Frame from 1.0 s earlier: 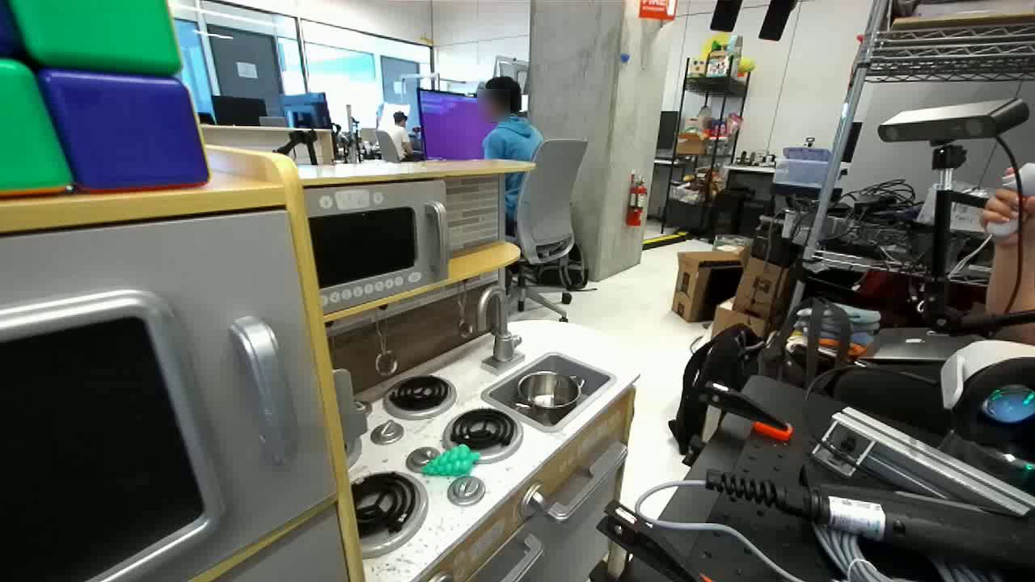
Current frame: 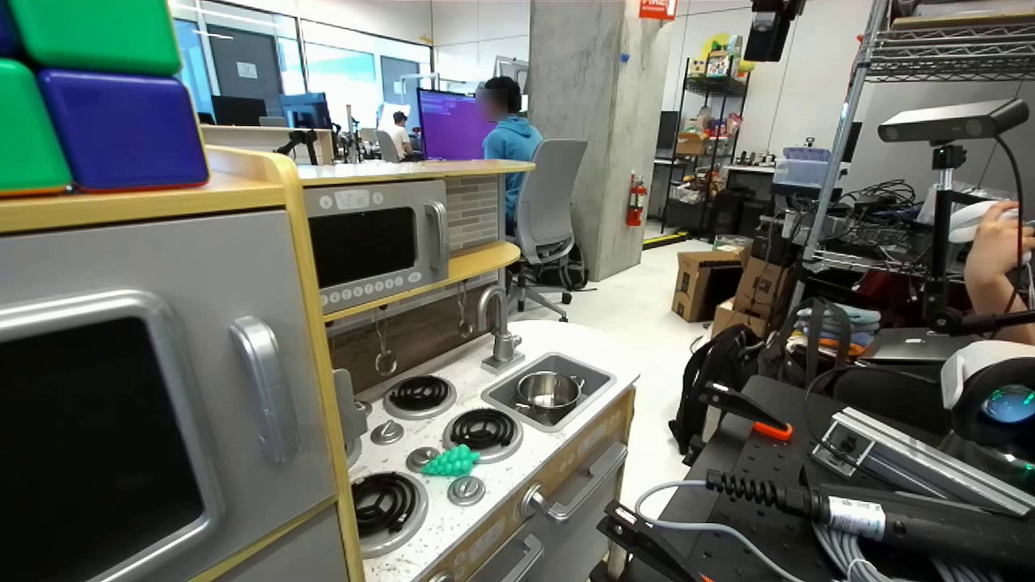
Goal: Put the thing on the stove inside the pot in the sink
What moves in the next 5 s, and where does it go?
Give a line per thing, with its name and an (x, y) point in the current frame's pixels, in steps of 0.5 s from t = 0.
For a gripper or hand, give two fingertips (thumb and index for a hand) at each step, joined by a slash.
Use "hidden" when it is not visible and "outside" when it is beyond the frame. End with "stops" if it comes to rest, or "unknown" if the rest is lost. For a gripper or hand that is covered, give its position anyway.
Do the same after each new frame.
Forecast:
human hand: (1003, 205)/(982, 218) (1004, 211)/(982, 226) (994, 229)/(966, 250) (952, 330)/(926, 341) (938, 372)/(914, 388) (930, 363)/(905, 377) (956, 318)/(932, 326) (971, 302)/(948, 309) (957, 349)/(933, 367) (959, 312)/(930, 327) (960, 274)/(927, 286)
gripper: (770, 61)/(757, 62) (745, 73)/(766, 74) (734, 76)/(774, 78) (687, 138)/(713, 137) (624, 230)/(630, 242) (577, 263)/(573, 283) (570, 263)/(564, 285) (548, 297)/(541, 325) (533, 345)/(529, 381) (496, 375)/(486, 415) (481, 380)/(469, 421)

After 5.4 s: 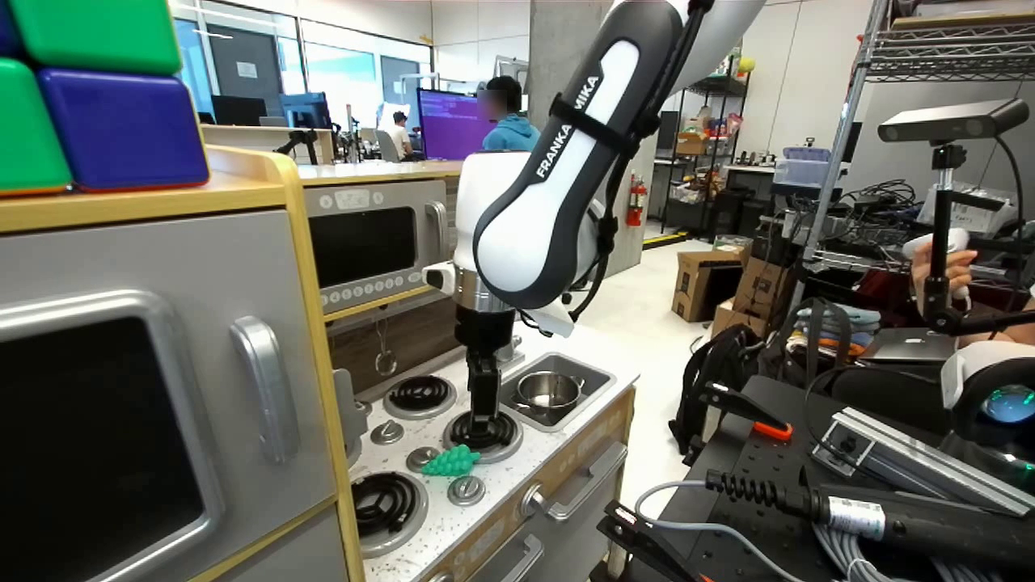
green toy grapes: (451, 462) (451, 462) (451, 462) (452, 457) (454, 449) (456, 442) (505, 405) (553, 369) (552, 372) (551, 376) (549, 382)
human hand: (961, 244)/(925, 254) (957, 306)/(929, 315) (946, 330)/(918, 337) (954, 325)/(926, 332) (969, 313)/(939, 320) (984, 300)/(953, 308) (970, 318)/(942, 325) (953, 338)/(929, 343) (942, 346)/(916, 353) (930, 353)/(904, 362) (935, 342)/(907, 352)
gripper: (476, 391)/(479, 429) (474, 392)/(483, 427) (467, 420)/(472, 461) (453, 429)/(454, 470) (451, 437)/(450, 474) (448, 445)/(447, 462) (487, 389)/(482, 401) (547, 374)/(539, 383) (554, 380)/(542, 385) stops

